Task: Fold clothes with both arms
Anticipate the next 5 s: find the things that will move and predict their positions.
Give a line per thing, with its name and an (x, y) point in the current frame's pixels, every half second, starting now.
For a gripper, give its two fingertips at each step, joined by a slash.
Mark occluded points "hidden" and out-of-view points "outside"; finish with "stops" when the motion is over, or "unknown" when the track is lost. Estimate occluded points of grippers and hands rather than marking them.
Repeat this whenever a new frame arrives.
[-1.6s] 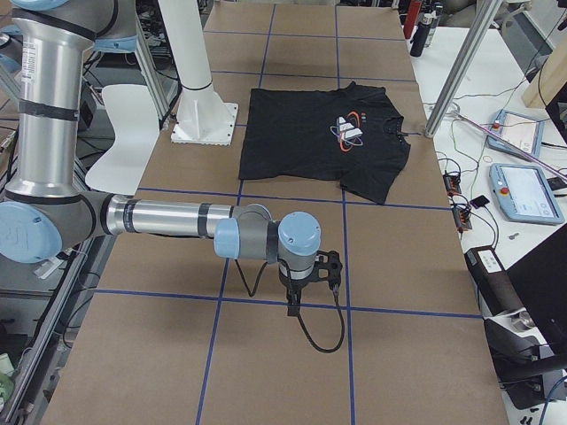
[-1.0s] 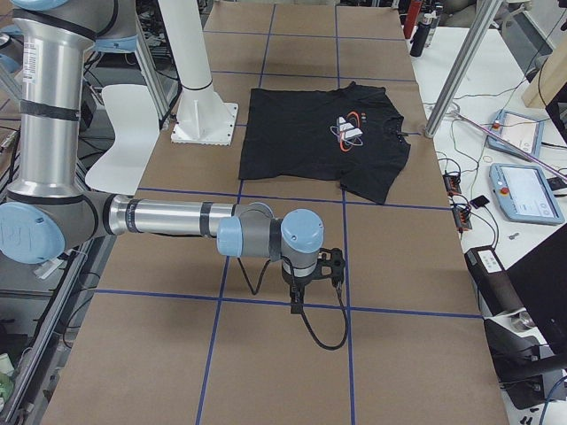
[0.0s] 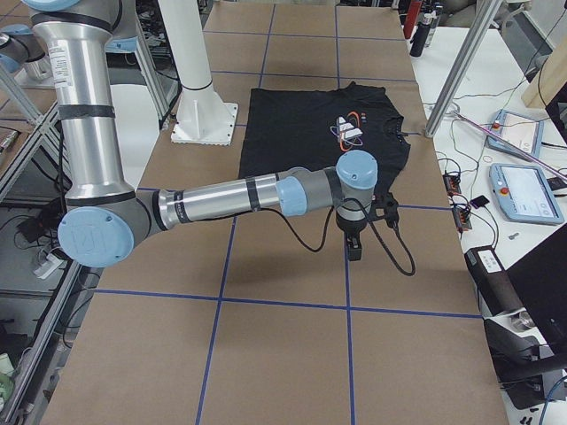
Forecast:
robot's left gripper: outside outside/(357, 3) (366, 9)/(363, 14) (368, 16)/(366, 21) stops
robot's right gripper: (346, 229)/(351, 257) (364, 213)/(373, 238) (373, 185)/(384, 206) (378, 180)/(388, 199) (379, 182)/(389, 199) (380, 185)/(391, 201) (378, 190)/(387, 205) (378, 193)/(386, 206) stops

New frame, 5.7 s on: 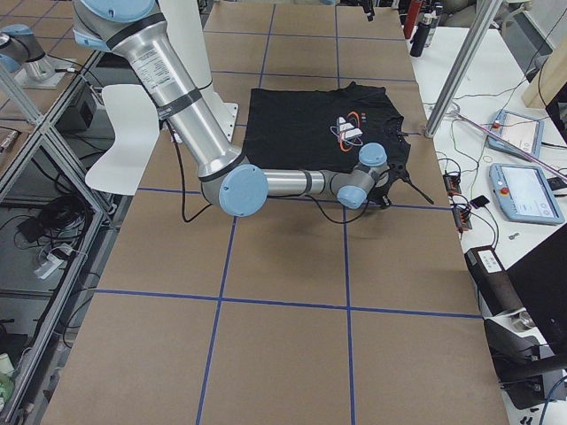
robot's right gripper: (378, 198)/(384, 206) (379, 199)/(383, 205) (381, 201)/(381, 202) (382, 199)/(382, 199) (383, 179)/(383, 179) (380, 150)/(380, 150) (381, 132)/(381, 133) (380, 133)/(380, 133) (379, 129)/(381, 135) (386, 123)/(390, 142) (379, 142)/(383, 162)

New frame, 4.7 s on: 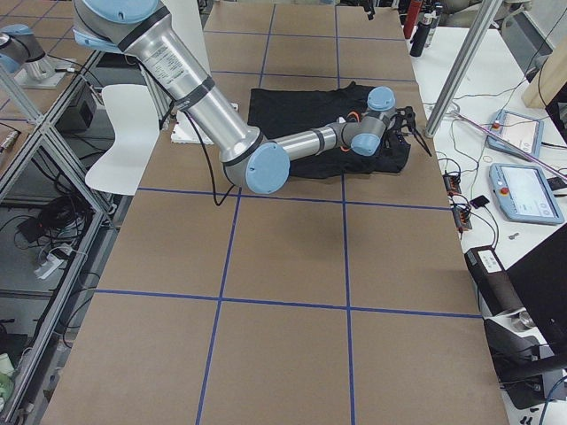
robot's right gripper: (384, 133)/(387, 152) (375, 148)/(378, 167) (371, 153)/(374, 171) (369, 156)/(372, 173) (368, 158)/(371, 173) (369, 163)/(370, 174) (369, 165)/(370, 173) (370, 167)/(370, 168) (371, 156)/(371, 157) (363, 142)/(363, 143) (350, 140)/(350, 141)

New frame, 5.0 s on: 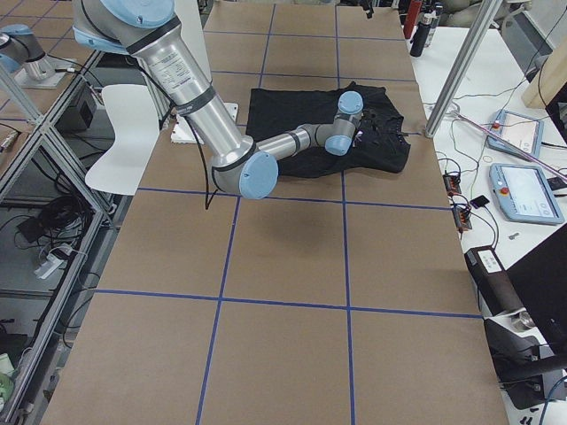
robot's left gripper: (370, 14)/(368, 19) (370, 15)/(368, 19) (374, 22)/(372, 26) (384, 43)/(384, 47) (387, 69)/(388, 75) (385, 78)/(386, 85) (381, 84)/(381, 90) (381, 85)/(381, 90) stops
robot's right gripper: (349, 140)/(350, 141) (348, 131)/(351, 145) (357, 116)/(361, 137) (360, 103)/(362, 124) (362, 100)/(364, 121) stops

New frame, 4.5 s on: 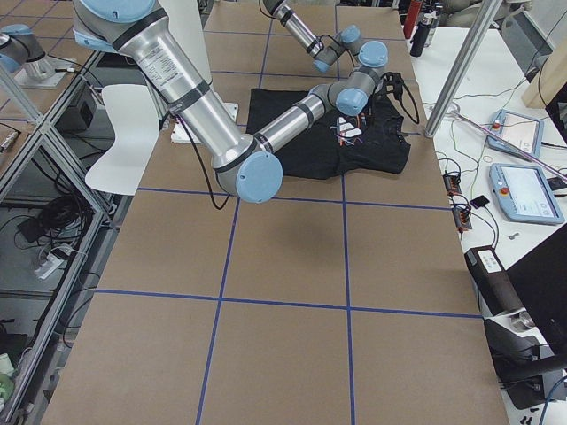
robot's left gripper: (381, 88)/(381, 90) (382, 89)/(382, 89) (384, 86)/(384, 86) (386, 84)/(386, 84) (377, 91)/(377, 91) (373, 103)/(373, 103) (380, 104)/(380, 104) (382, 103)/(383, 104) (382, 95)/(387, 98) (364, 85)/(367, 86) (335, 68)/(338, 67)
robot's right gripper: (365, 103)/(368, 123) (365, 103)/(368, 124) (365, 103)/(367, 124) (365, 104)/(367, 125) (365, 107)/(367, 127) (366, 108)/(367, 129) (368, 111)/(370, 131) (368, 111)/(370, 132) (368, 111)/(370, 132) (363, 113)/(363, 134) (343, 126)/(341, 148)

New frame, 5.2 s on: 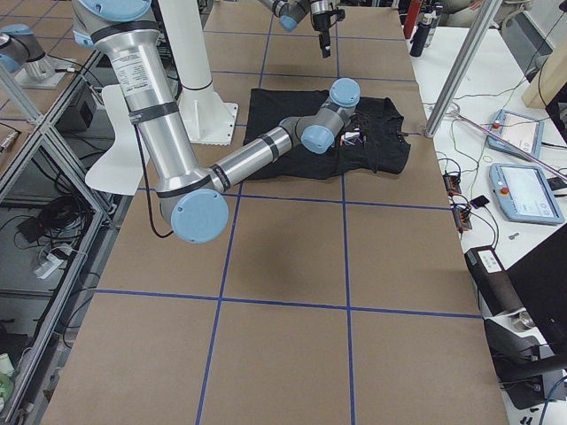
robot's left gripper: (324, 59)/(327, 57) (298, 59)/(302, 56) (283, 70)/(287, 67) (280, 66)/(283, 63) stops
robot's right gripper: (333, 130)/(329, 152) (300, 146)/(296, 169) (278, 148)/(272, 169) (256, 154)/(252, 174) (249, 160)/(244, 180) (247, 163)/(243, 181) (246, 164)/(243, 179) (245, 170)/(243, 176) stops

